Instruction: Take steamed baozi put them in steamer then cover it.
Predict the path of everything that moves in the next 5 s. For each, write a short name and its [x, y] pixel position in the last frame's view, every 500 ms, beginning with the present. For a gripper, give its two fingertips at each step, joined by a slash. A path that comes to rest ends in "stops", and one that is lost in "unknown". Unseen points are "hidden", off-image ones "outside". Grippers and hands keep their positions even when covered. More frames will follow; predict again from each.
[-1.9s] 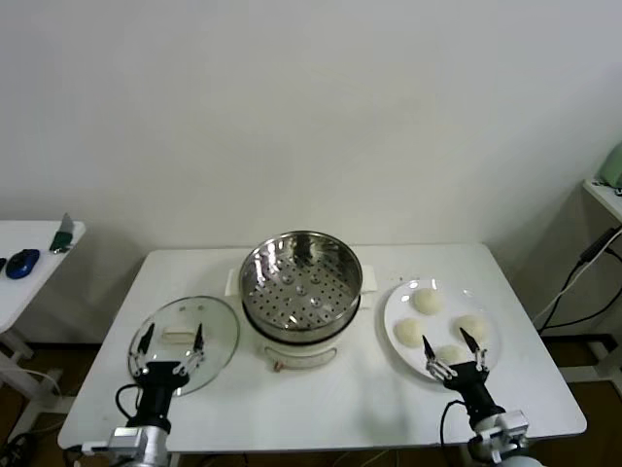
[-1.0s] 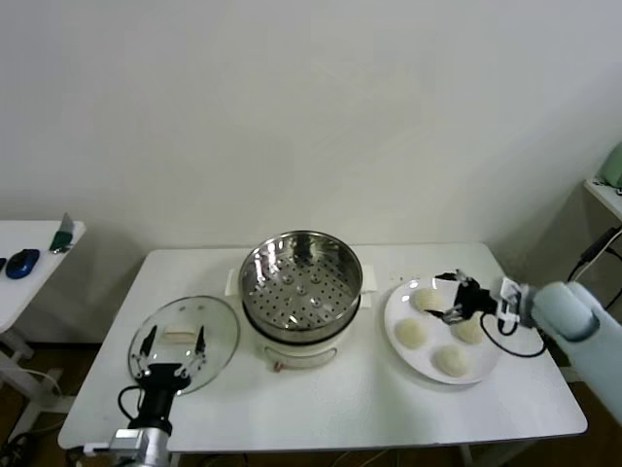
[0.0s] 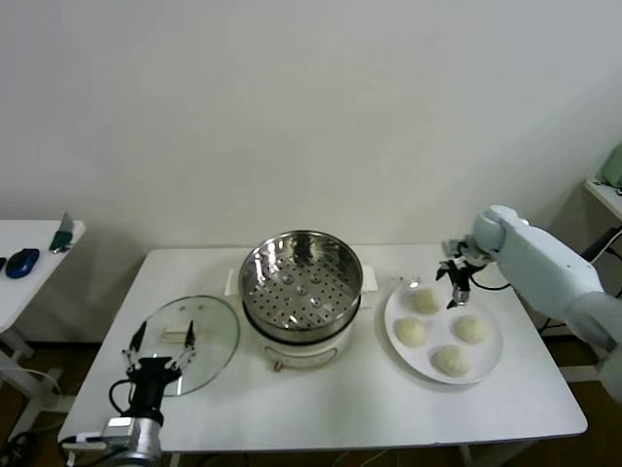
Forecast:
white baozi: [428, 301] [427, 300] [425, 298] [416, 271] [370, 232] [317, 233] [304, 262] stops
robot's left gripper: [143, 322]/[189, 321] [137, 323]/[183, 321] [134, 324]/[180, 322] [132, 327]/[179, 324] [136, 329]/[182, 328] [132, 331]/[179, 330] [131, 336]/[178, 335] [131, 341]/[178, 339] [134, 339]/[181, 337] [139, 334]/[186, 333] [135, 339]/[182, 338]
robot's right gripper: [436, 280]/[446, 309] [425, 286]/[436, 314] [425, 289]/[434, 311] [414, 261]/[427, 283] [354, 210]/[380, 225] [302, 234]/[331, 238] [291, 261]/[320, 261] [288, 266]/[322, 265] [308, 235]/[343, 242] [386, 241]/[406, 271] [423, 300]/[434, 333]

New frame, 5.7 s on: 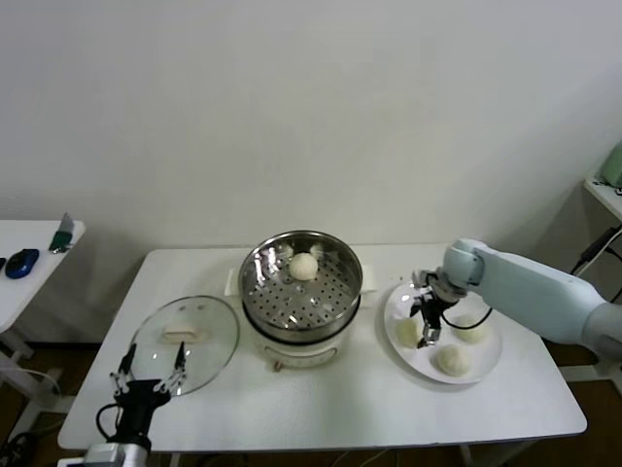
white baozi: [411, 332] [409, 328] [390, 286] [353, 236] [295, 252] [277, 284] [274, 291] stops
robot's left gripper: [134, 343]/[181, 341] [133, 345]/[180, 342] [140, 345]/[187, 344] [152, 346]/[198, 348] [153, 347]/[200, 350] [150, 344]/[197, 347] [151, 340]/[198, 343] [150, 342]/[197, 345] [146, 344]/[193, 347] [141, 352]/[189, 354] [142, 355]/[189, 357]
robot's right gripper: [412, 317]/[418, 348] [411, 319]/[415, 343] [402, 269]/[405, 293] [347, 219]/[349, 244] [294, 247]/[296, 273] [279, 275]/[283, 301] [279, 274]/[283, 305] [316, 250]/[324, 281] [405, 270]/[417, 303] [450, 317]/[464, 350] [449, 339]/[464, 372]

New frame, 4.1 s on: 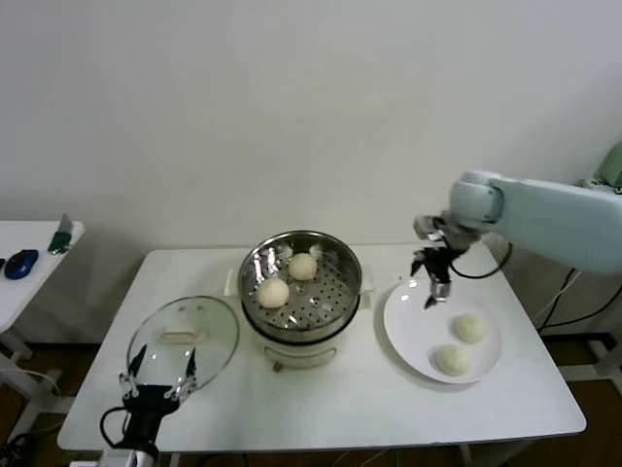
white baozi: [452, 360] [452, 360] [449, 354] [434, 321] [419, 289] [393, 256] [341, 272] [309, 297] [306, 311] stops
robot's left gripper: [145, 346]/[192, 349] [141, 353]/[189, 355] [143, 355]/[190, 357] [142, 356]/[190, 358] [146, 355]/[193, 358] [145, 354]/[192, 357] [146, 357]/[194, 361] [146, 360]/[193, 364] [146, 362]/[193, 365] [151, 361]/[197, 364] [154, 354]/[201, 357]
robot's right gripper: [420, 280]/[433, 313] [452, 323]/[466, 356] [449, 341]/[464, 373] [446, 346]/[459, 372] [435, 311]/[451, 335] [377, 246]/[404, 262] [312, 263]/[344, 266] [296, 306]/[327, 302] [291, 313]/[329, 307] [299, 274]/[338, 276] [378, 245]/[404, 271]

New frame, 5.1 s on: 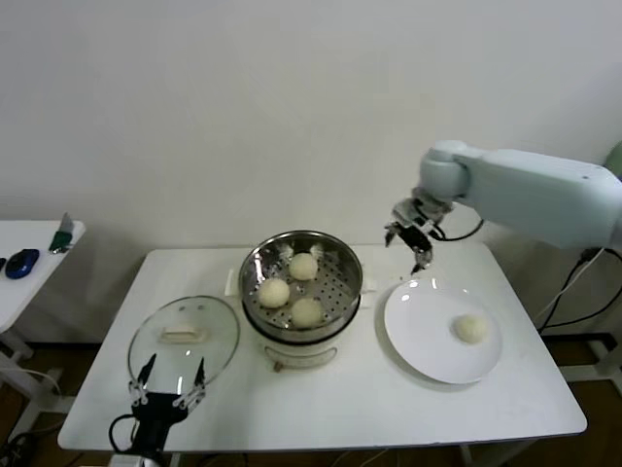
white baozi: [470, 329] [470, 329] [470, 328] [469, 327] [442, 305] [398, 269] [354, 233] [342, 257] [330, 282] stops
robot's right gripper: [397, 249]/[420, 277] [457, 291]/[472, 322] [470, 308]/[482, 339] [466, 313]/[477, 342] [463, 306]/[471, 330] [417, 244]/[422, 267] [352, 223]/[354, 247] [328, 251]/[331, 276] [332, 271]/[336, 296] [331, 264]/[336, 294] [332, 247]/[336, 278]

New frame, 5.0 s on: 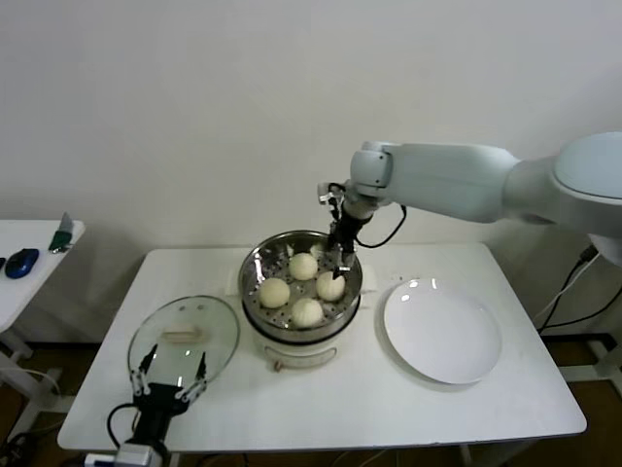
glass lid with white handle: [184, 345] [184, 345] [184, 345] [184, 345] [184, 345] [184, 345] [184, 345] [182, 342] [180, 339] [153, 331] [131, 312]
robot's left gripper: [156, 344]/[202, 351] [151, 334]/[199, 340] [155, 330]/[201, 340] [161, 319]/[193, 341] [180, 319]/[192, 343] [184, 314]/[187, 338] [178, 302]/[180, 325] [180, 303]/[183, 318] [181, 308]/[181, 310] [156, 301]/[156, 303] [125, 279]/[126, 281]
robot's right gripper: [332, 247]/[336, 278] [342, 219]/[338, 253] [378, 199]/[357, 227] [437, 216]/[405, 229] [491, 269]/[456, 273] [500, 294]/[464, 298] [500, 303]/[464, 306] [497, 307]/[461, 311] [493, 308]/[457, 313] [492, 306]/[457, 311] [489, 301]/[454, 308]

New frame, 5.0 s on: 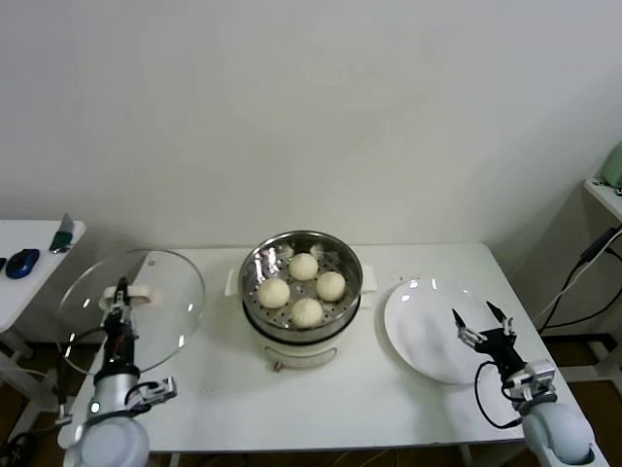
glass lid with white handle: [131, 312] [176, 292] [237, 275] [280, 272] [295, 277] [302, 281] stops
robot's left gripper: [125, 279]/[126, 281] [163, 255]/[164, 257] [238, 240]/[239, 243] [282, 235]/[283, 237] [298, 243]/[298, 245] [301, 244]/[301, 247] [300, 244]/[300, 246] [300, 247]/[300, 249] [298, 241]/[299, 253] [284, 237]/[291, 265] [234, 241]/[256, 269]
robot's right gripper: [489, 301]/[454, 308] [483, 298]/[449, 305] [489, 301]/[454, 308] [501, 306]/[466, 313] [504, 308]/[469, 315] [503, 309]/[468, 316] [502, 311]/[467, 318] [501, 312]/[466, 318] [503, 312]/[468, 318] [503, 312]/[467, 318] [494, 310]/[459, 317]

